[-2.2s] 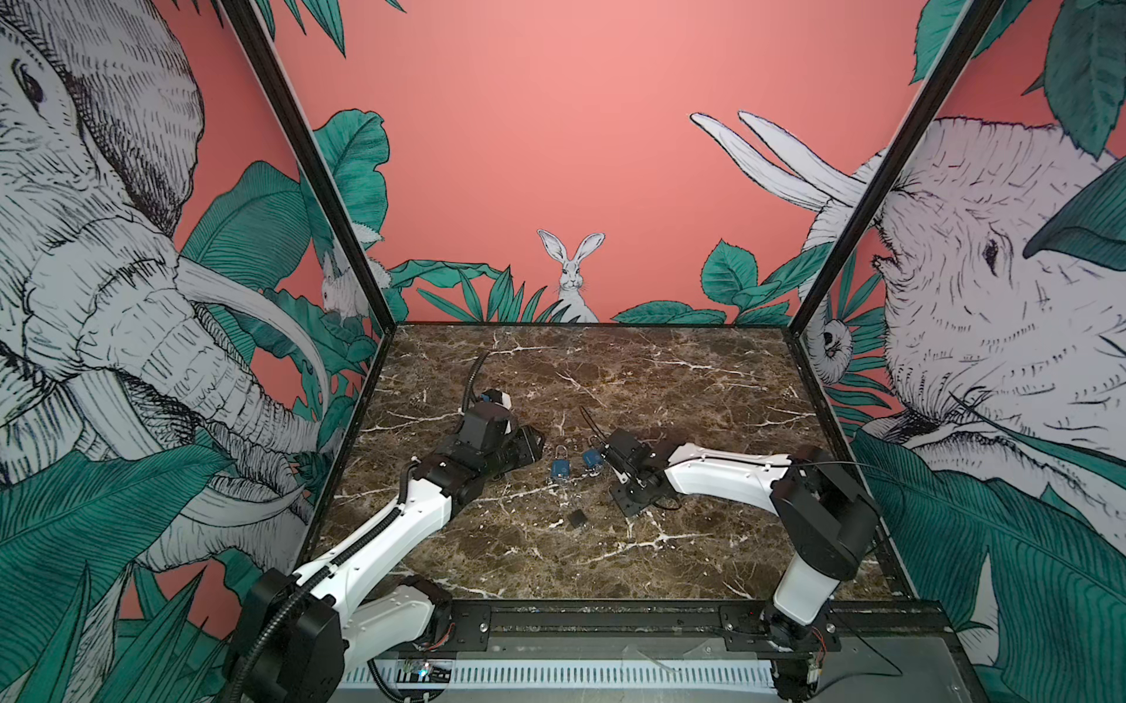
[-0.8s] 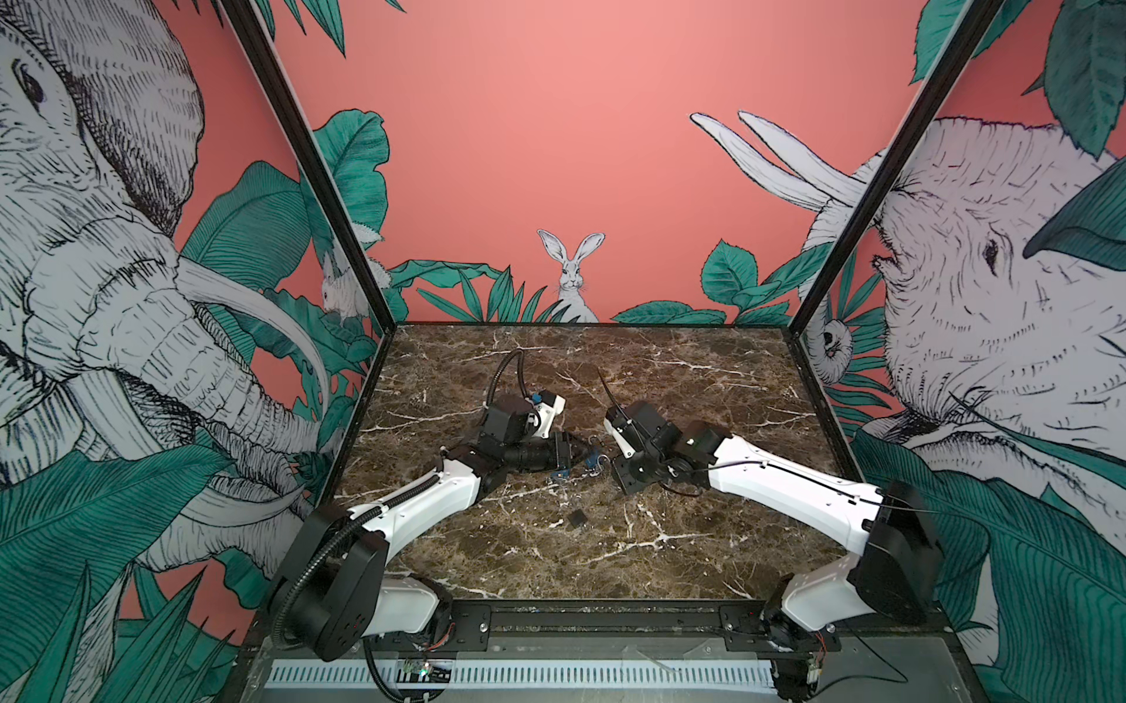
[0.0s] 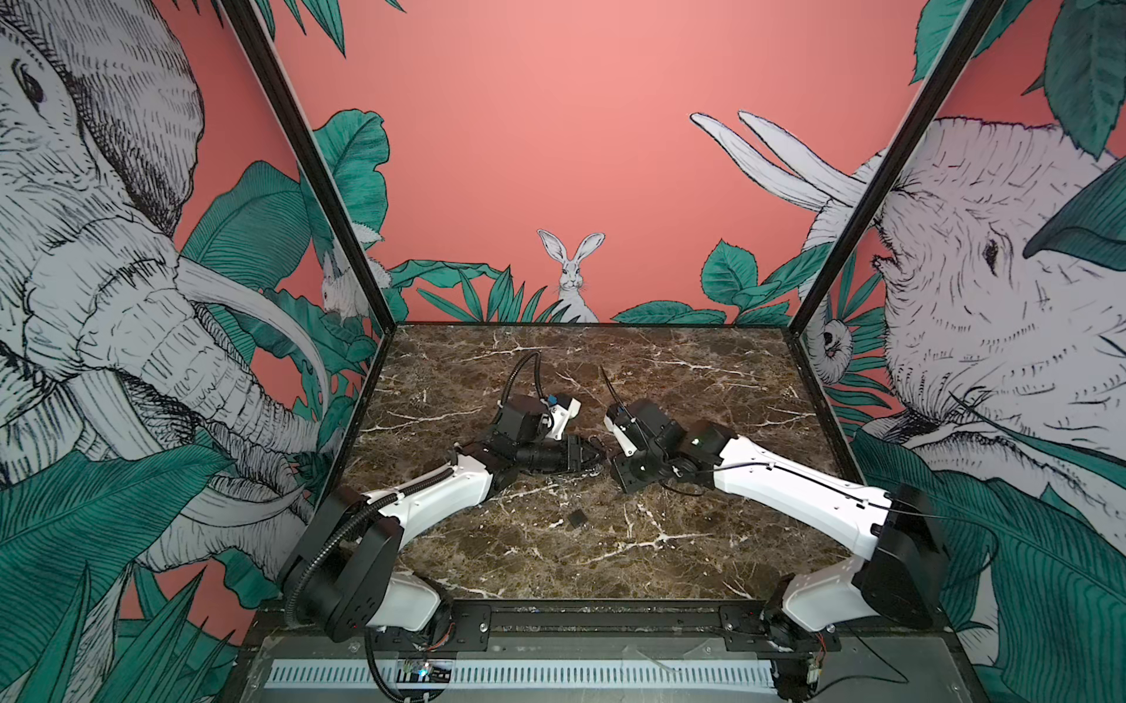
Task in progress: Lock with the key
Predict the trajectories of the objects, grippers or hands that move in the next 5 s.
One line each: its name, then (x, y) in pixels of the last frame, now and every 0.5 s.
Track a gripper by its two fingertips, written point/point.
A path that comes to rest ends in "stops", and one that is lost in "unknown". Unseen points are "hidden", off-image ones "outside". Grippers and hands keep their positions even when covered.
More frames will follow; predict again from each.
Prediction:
black padlock: (619, 469) (619, 469) (620, 466) (606, 447) (616, 425) stops
robot's left gripper: (597, 459)/(605, 457) (600, 458)/(605, 457) (606, 454)/(606, 454) (602, 440)/(602, 440) (612, 413)/(613, 412) (614, 413)/(615, 413) (614, 411)/(615, 411) (614, 412)/(615, 411) (614, 411)/(614, 411) (601, 416)/(613, 414) (588, 409)/(598, 407)
robot's right gripper: (612, 473)/(623, 469) (610, 470)/(621, 465) (611, 469)/(623, 464) (624, 456)/(645, 453) (620, 441)/(636, 436) (616, 427)/(628, 423) (616, 427)/(622, 425) (615, 426)/(622, 423) (615, 427)/(618, 425) (618, 425)/(620, 424) (620, 437)/(623, 436)

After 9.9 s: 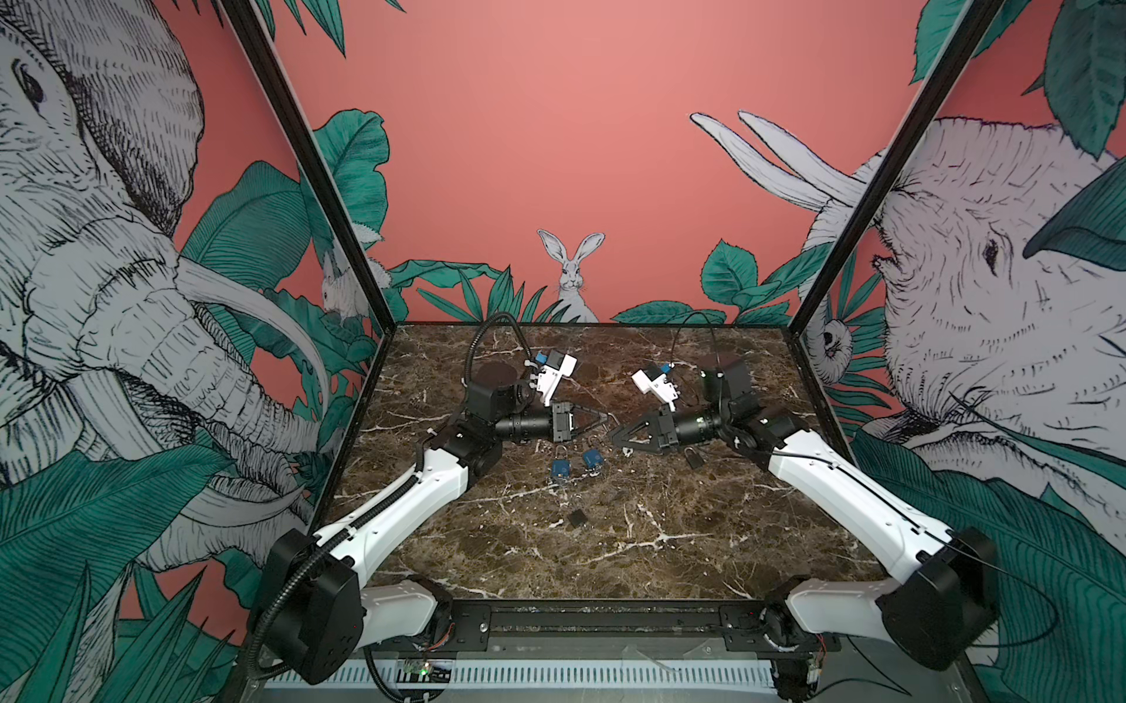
black padlock: (617, 436) (616, 438) (613, 438) (610, 440) (609, 441) (607, 439) (602, 434) (601, 425) (599, 421) stops
small silver key: (626, 452) (626, 453) (625, 454) (624, 455) (623, 455) (621, 454) (616, 444) (614, 435) (613, 431) stops
robot's left gripper: (607, 420)/(607, 420) (603, 426)/(604, 426) (607, 427)/(607, 427) (605, 433)/(606, 433) (604, 434)/(604, 434) (601, 431)/(602, 431) (591, 423)/(592, 423) (590, 415)/(590, 415) (589, 413)/(590, 413) stops

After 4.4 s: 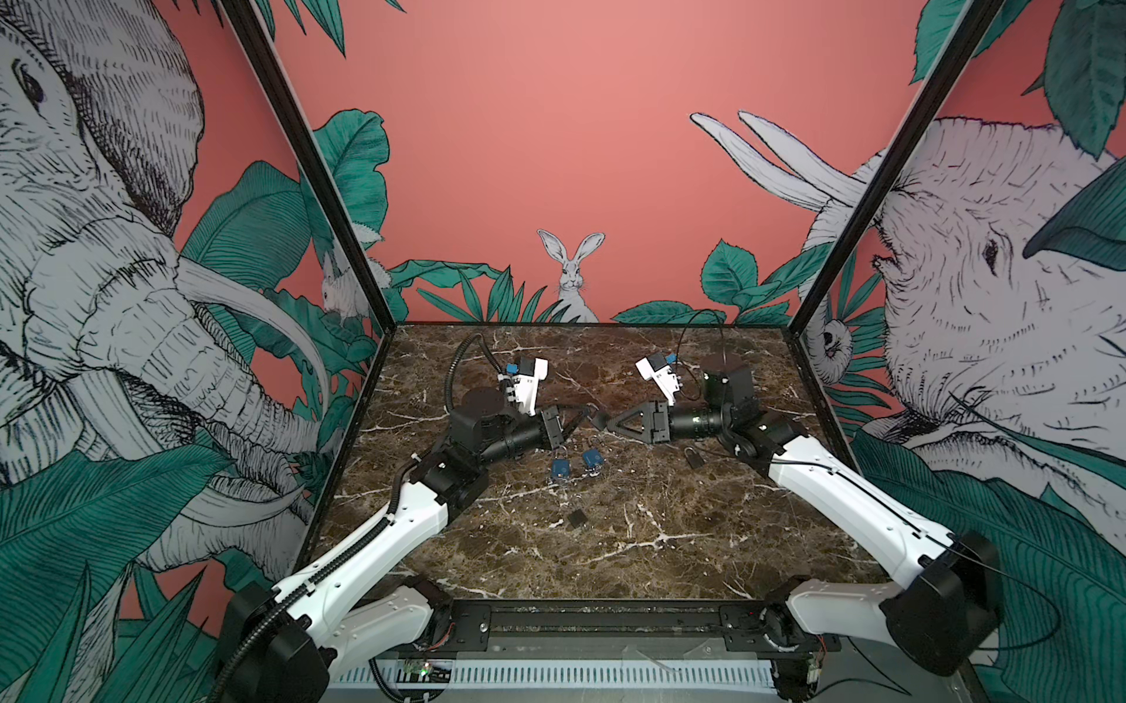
black padlock: (596, 417) (596, 415) (596, 414) (596, 413) (581, 396) (576, 390) (612, 436) (649, 485) (686, 492) (692, 496) (695, 500)
small silver key: (611, 427) (611, 426) (611, 426) (611, 425) (608, 427) (626, 421) (683, 411) (713, 462) hidden hidden hidden
robot's left gripper: (588, 410)/(589, 410) (589, 406)/(590, 406) (586, 401)/(586, 401) (582, 400)/(582, 400) (576, 397)/(577, 397) (562, 377)/(563, 377) (604, 422)/(604, 422) (645, 473)/(646, 473) (682, 481)/(683, 481) (687, 488)/(688, 488) (693, 489)/(694, 489)
robot's right gripper: (608, 427)/(614, 428) (606, 423)/(612, 423) (607, 428)/(608, 428) (608, 430)/(608, 430) (609, 431)/(609, 431) (620, 436)/(620, 436) (680, 421)/(680, 421) (715, 466)/(715, 466) (728, 461)/(728, 461) stops

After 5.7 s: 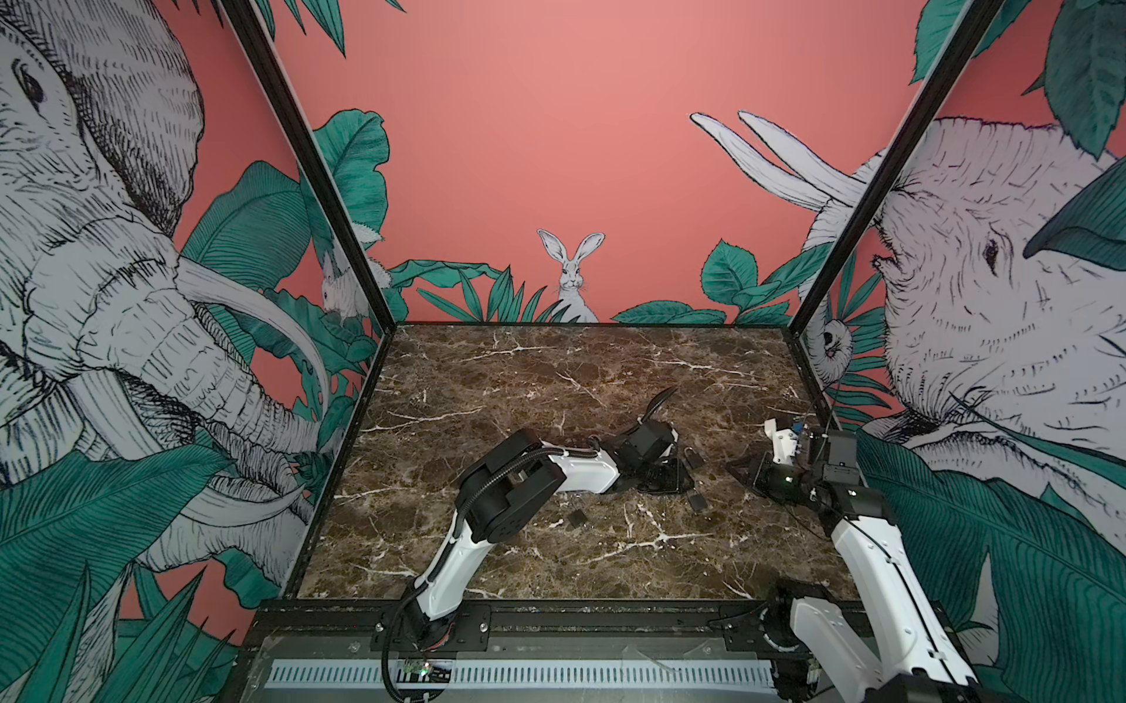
robot's left gripper: (681, 485)/(693, 484) (660, 462)/(672, 462) (650, 458)/(663, 458) (647, 458)/(659, 457) (644, 456)/(657, 456) (646, 456)/(658, 455) (623, 453)/(635, 452) (538, 442)/(551, 438) (501, 463)/(515, 456) stops
robot's right gripper: (727, 465)/(727, 465) (718, 482)/(718, 482) (714, 486)/(714, 486) (709, 486)/(709, 486) (707, 495)/(707, 495) (706, 495)/(711, 497) (697, 481)/(704, 482) (639, 470)/(648, 469) (593, 459)/(607, 454) (583, 459)/(598, 453) (584, 463)/(598, 457)

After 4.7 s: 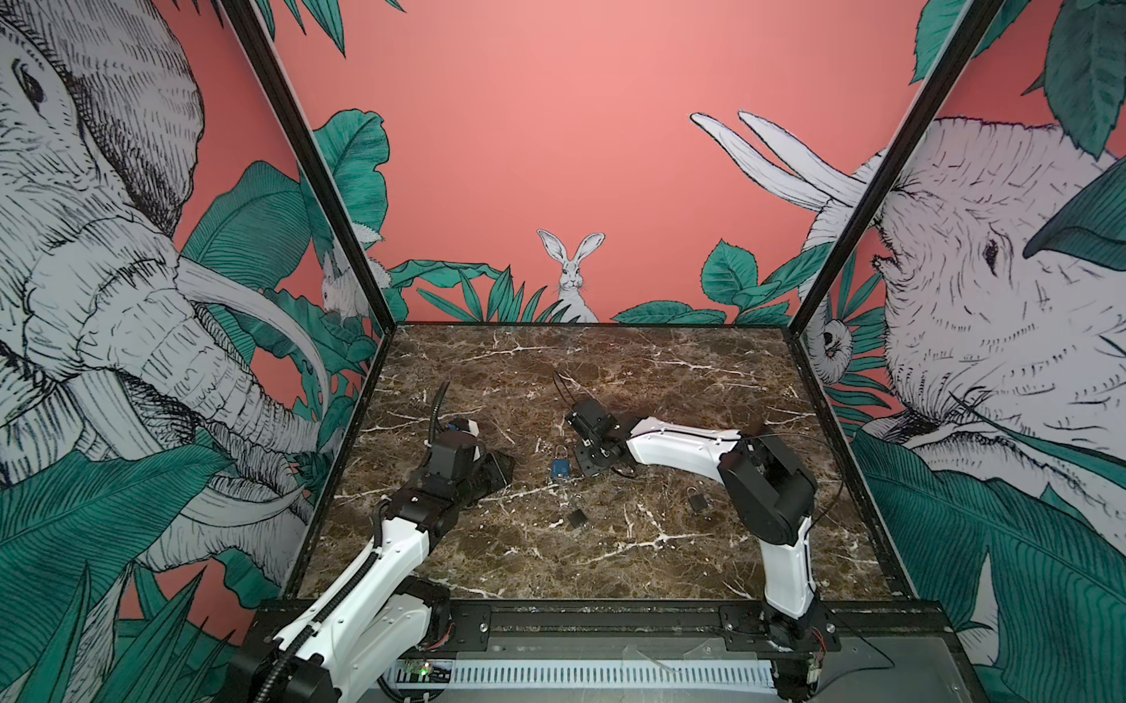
blue padlock: (591, 459) hidden hidden hidden hidden (614, 473) (620, 479) stops
robot's left gripper: (499, 469)/(513, 462) (500, 470)/(514, 462) (501, 470)/(514, 462) (501, 470)/(514, 462) (509, 464)/(520, 460) (556, 471)/(568, 469) (605, 461)/(616, 461) (620, 465)/(629, 465) stops
robot's right gripper: (583, 461)/(598, 455) (584, 462)/(598, 457) (581, 461)/(596, 455) (581, 459)/(592, 455) (593, 471)/(604, 465) (610, 479)/(621, 472) (619, 490)/(629, 482) stops

